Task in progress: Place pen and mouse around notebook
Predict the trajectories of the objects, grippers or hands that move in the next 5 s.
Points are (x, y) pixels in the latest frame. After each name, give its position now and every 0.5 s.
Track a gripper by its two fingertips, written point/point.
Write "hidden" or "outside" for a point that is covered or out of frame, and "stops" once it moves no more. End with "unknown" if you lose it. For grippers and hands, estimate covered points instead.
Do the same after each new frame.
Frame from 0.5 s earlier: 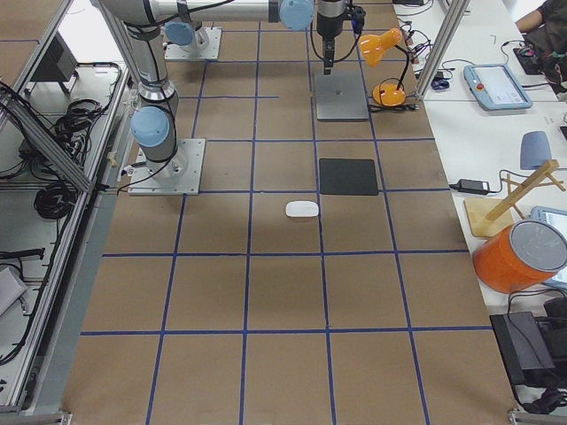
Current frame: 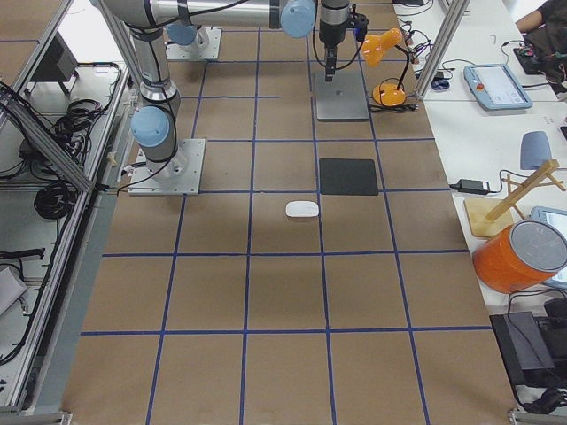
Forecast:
white computer mouse: (302, 209) (302, 209) (302, 209) (302, 209) (302, 209) (306, 206) (324, 191) (342, 175) (351, 169) stops
pink pen: hidden hidden (286, 17) (286, 17) (286, 17) (287, 17) (293, 17) (298, 17) hidden hidden hidden
right gripper: (329, 81)/(329, 75) (327, 125)/(327, 118) (326, 169)/(326, 160) (320, 189)/(320, 179) (313, 205)/(313, 194) (311, 215)/(311, 203) (329, 199)/(329, 188) (348, 183)/(347, 173) (357, 172)/(356, 163) (358, 167)/(358, 157) (360, 161)/(359, 152)
left gripper: outside outside outside outside outside (286, 19)/(286, 15) (292, 19)/(290, 15) (298, 19)/(295, 14) (300, 30)/(295, 26) (298, 51)/(293, 48) (297, 71)/(290, 70)

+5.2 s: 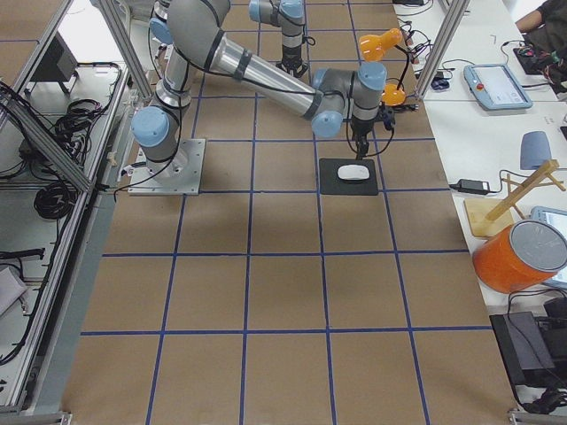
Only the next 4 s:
right gripper: (361, 158)/(360, 150) (345, 125)/(345, 117) (330, 91)/(329, 85) (318, 73)/(318, 68) (312, 69)/(312, 63) (309, 68)/(309, 62) (307, 69)/(307, 63) (305, 71)/(305, 65) (303, 73)/(303, 66)
left gripper: (296, 80)/(289, 79) (299, 84)/(287, 82) (303, 88)/(284, 86) (304, 72)/(284, 69) (310, 43)/(294, 39) (316, 27)/(303, 23) outside outside outside

